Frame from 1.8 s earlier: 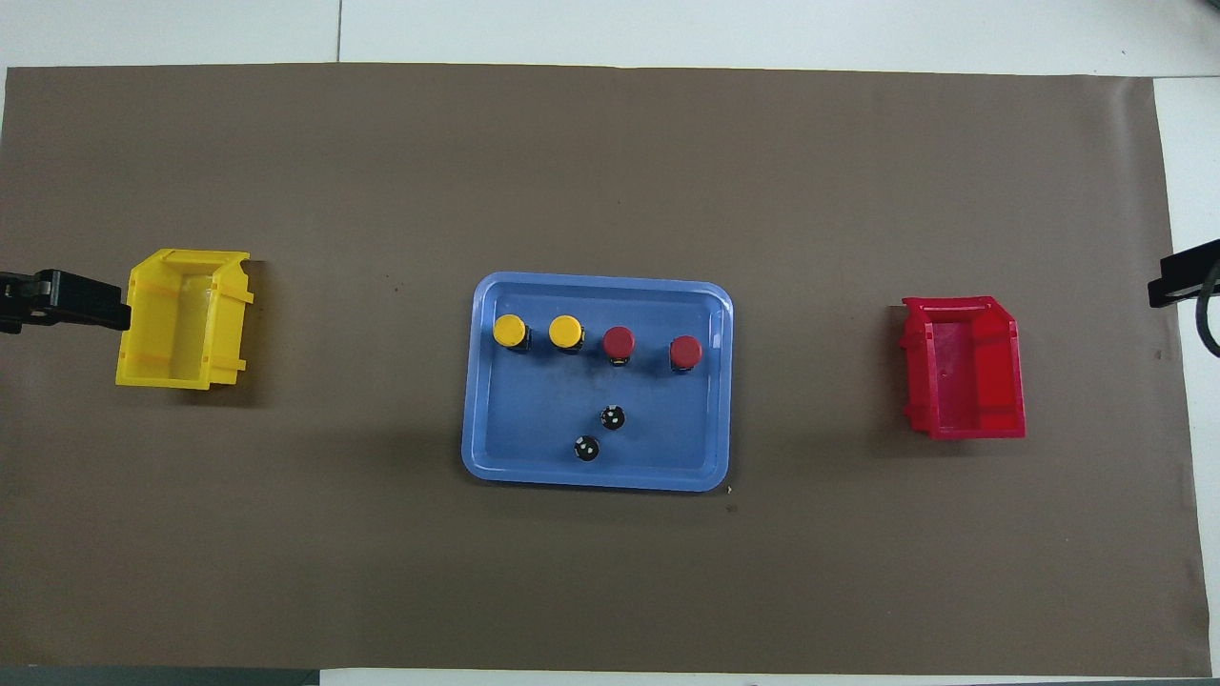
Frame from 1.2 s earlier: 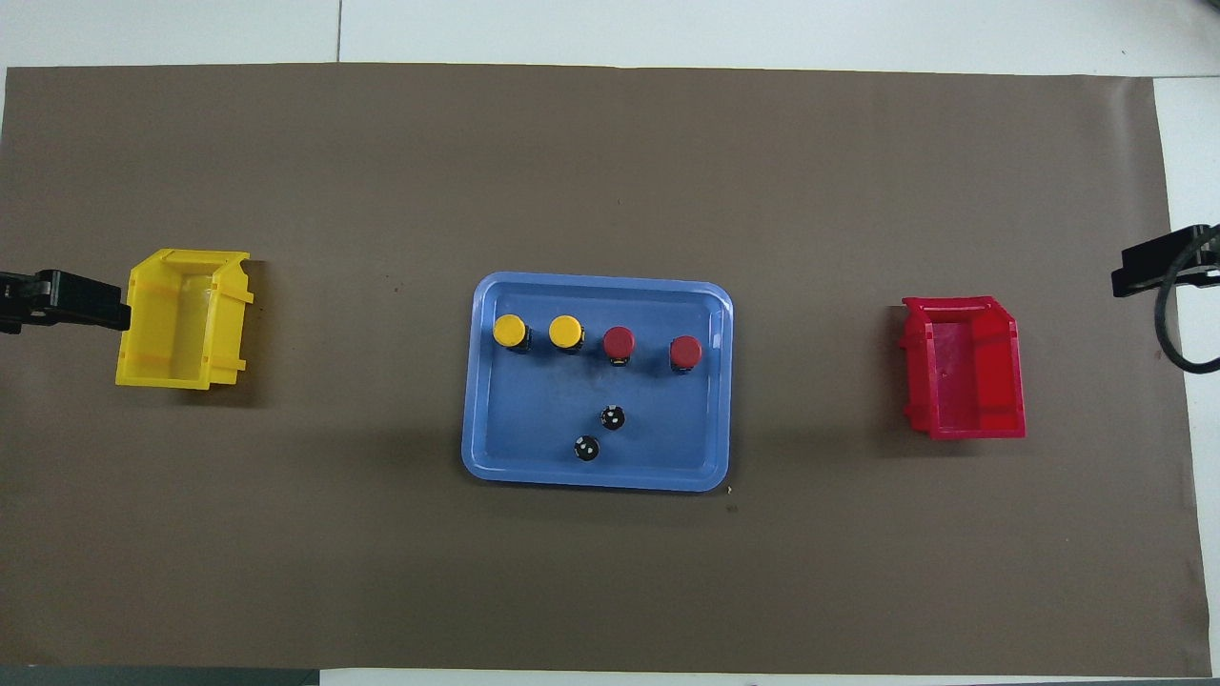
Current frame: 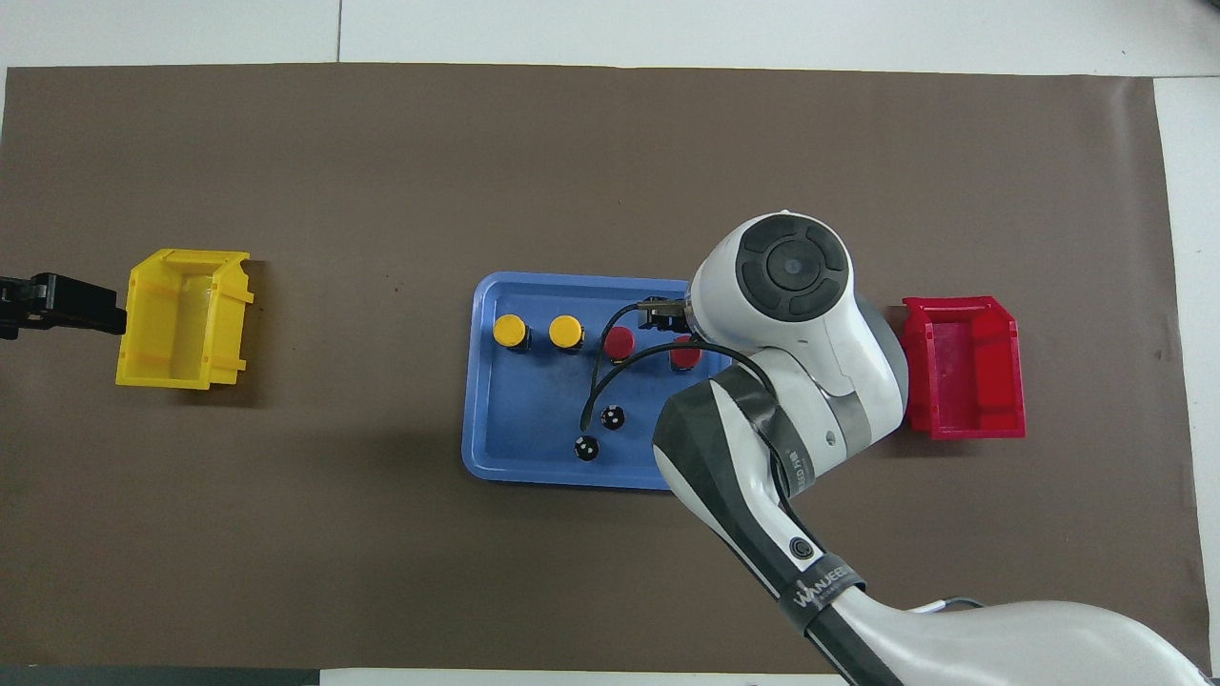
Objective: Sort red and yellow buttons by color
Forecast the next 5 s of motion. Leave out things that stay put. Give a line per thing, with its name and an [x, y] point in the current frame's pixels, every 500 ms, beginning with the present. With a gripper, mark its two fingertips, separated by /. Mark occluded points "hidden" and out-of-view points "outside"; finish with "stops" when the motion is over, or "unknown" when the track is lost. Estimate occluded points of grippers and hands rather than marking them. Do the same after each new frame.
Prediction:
red button: [684, 353] hidden hidden hidden hidden [1041, 371] hidden hidden hidden hidden hidden
yellow button: [509, 332] [509, 332] [509, 332] [509, 332] [509, 332] [509, 332] [509, 332] [509, 332] [509, 332] [478, 327] [337, 302]
robot's left gripper: [113, 319]/[11, 325] [115, 322]/[13, 328] [114, 322]/[12, 328] [112, 322]/[10, 329] [244, 305]/[150, 315] [472, 311]/[394, 324] [520, 322]/[454, 330] [529, 322]/[469, 330] [521, 323]/[482, 328] [504, 322]/[472, 326] [350, 283]/[312, 288]
robot's right gripper: [740, 323]/[666, 320] [715, 341]/[655, 341] [706, 352]/[665, 352] [707, 332]/[678, 331] [989, 322]/[954, 325] [1065, 390]/[1033, 395] [1016, 387]/[987, 392] [988, 398]/[960, 402] [983, 403]/[955, 407] [987, 402]/[949, 407] [1020, 367]/[970, 375]

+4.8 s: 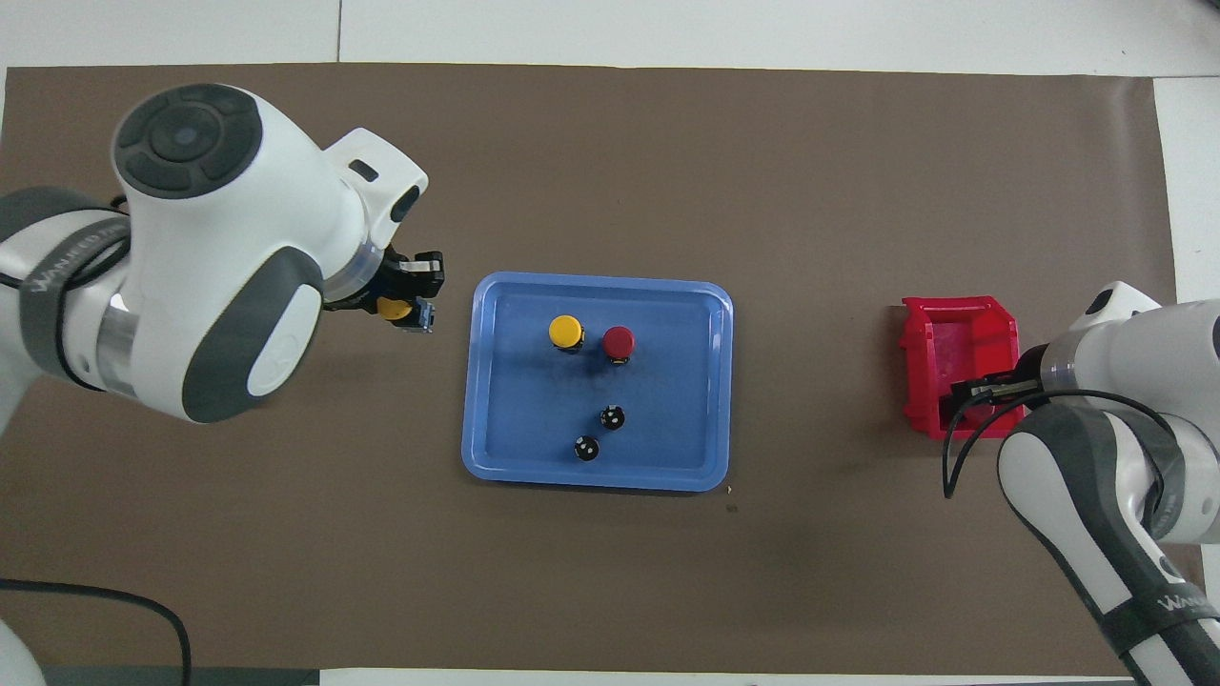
yellow button: [400, 311] [225, 291] [161, 307] [169, 324] [180, 339] stops
robot's left gripper: [419, 297]/[382, 302] [199, 270]/[161, 275] [156, 292]/[121, 297] [170, 314]/[138, 320] [187, 330]/[155, 336] [176, 306]/[111, 317] [131, 287]/[41, 297] [139, 308]/[34, 308] [180, 307]/[81, 309] [195, 309]/[98, 310] [365, 281]/[277, 294]
robot's right gripper: [1006, 384]/[959, 391] [992, 301]/[921, 306] [743, 286]/[659, 282] [658, 309]/[585, 307] [653, 319]/[595, 317] [657, 329]/[599, 328] [651, 348]/[594, 349] [649, 345]/[598, 346] [645, 341]/[603, 342] [657, 315]/[626, 314] [917, 273]/[879, 276]

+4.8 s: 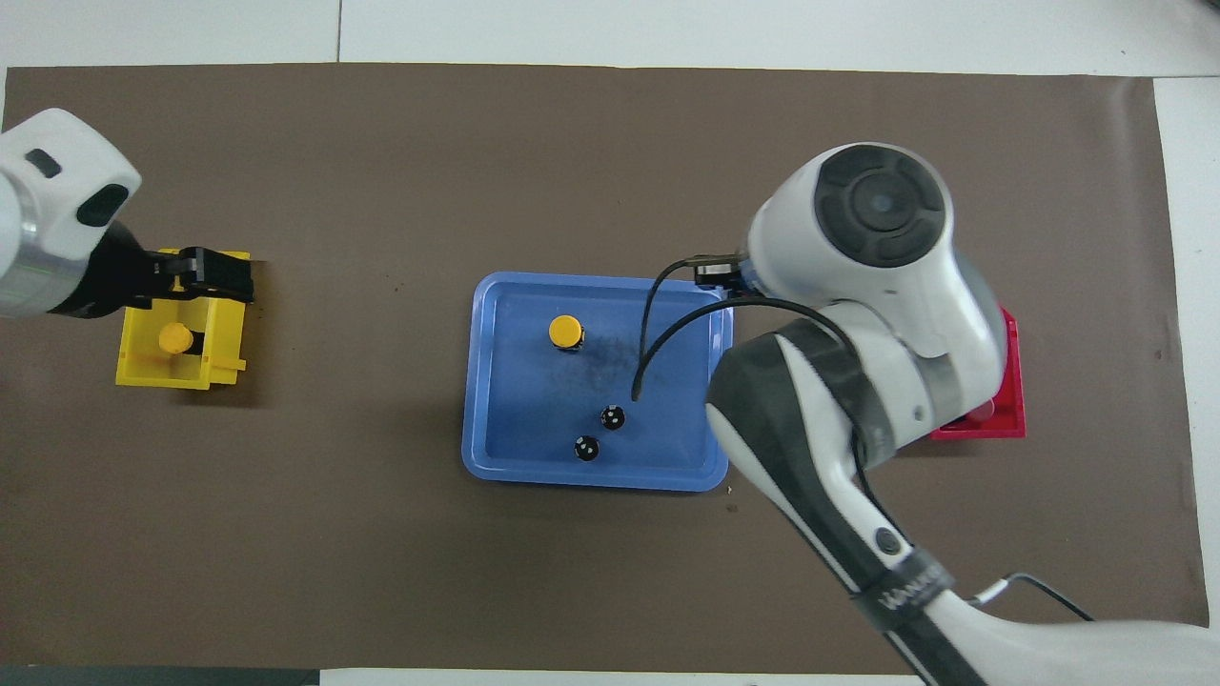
yellow button: [566, 332] [566, 332] hidden hidden hidden hidden [274, 248] [147, 248] [175, 271] stops
robot's left gripper: [268, 284]/[174, 293] [518, 300]/[442, 315] [590, 329]/[519, 342] [599, 328]/[535, 340] [580, 328]/[550, 334] [561, 308]/[530, 316] [288, 237]/[250, 242] [133, 237]/[97, 239] [176, 265]/[143, 264] [177, 273]/[146, 271] [183, 277]/[152, 276]
robot's right gripper: [808, 277]/[772, 278] [1040, 295]/[1003, 296] [1008, 339]/[975, 342] [993, 347]/[961, 350] [984, 349]/[953, 352] [980, 353]/[947, 357] [1000, 339]/[952, 344] [976, 272]/[914, 280] [742, 277]/[675, 274] [657, 295]/[596, 291] [746, 255]/[667, 242]

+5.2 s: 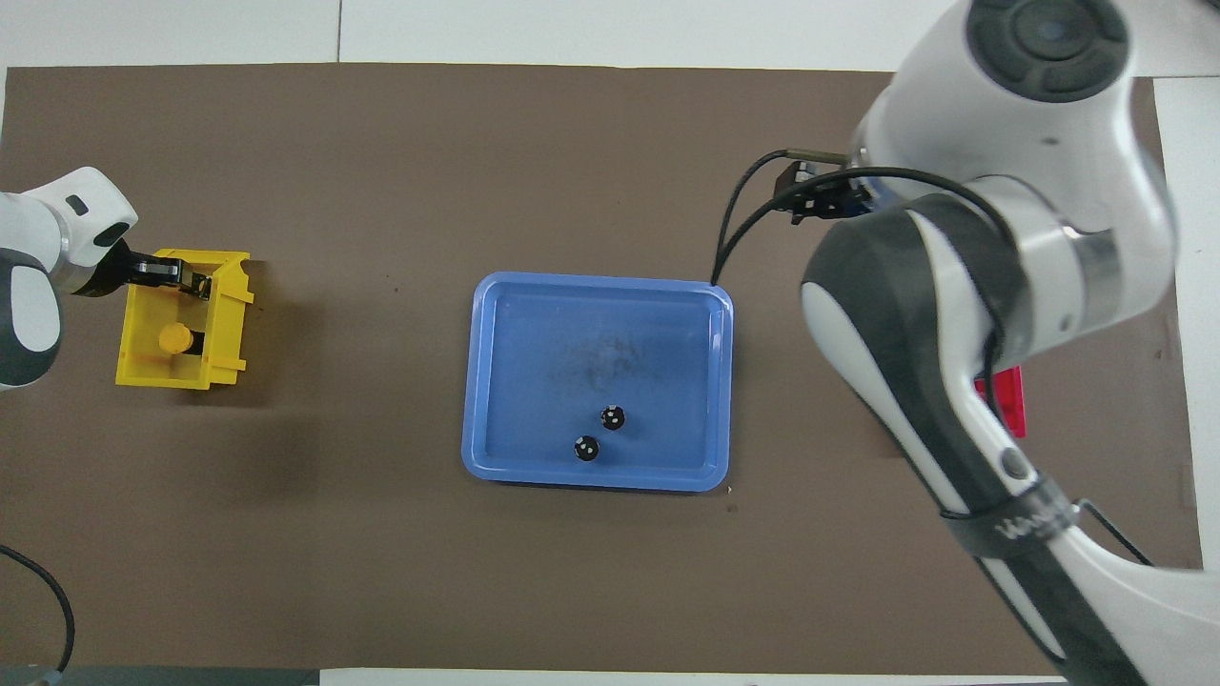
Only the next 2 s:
robot's left gripper: [184, 277]/[153, 275] [188, 277]/[154, 275] [172, 259]/[119, 257] [147, 231]/[63, 227] [85, 281]/outside
robot's right gripper: [904, 231]/[813, 214] [1191, 274]/[1082, 265] outside/[1185, 317] outside/[1192, 322] outside/[1167, 321]

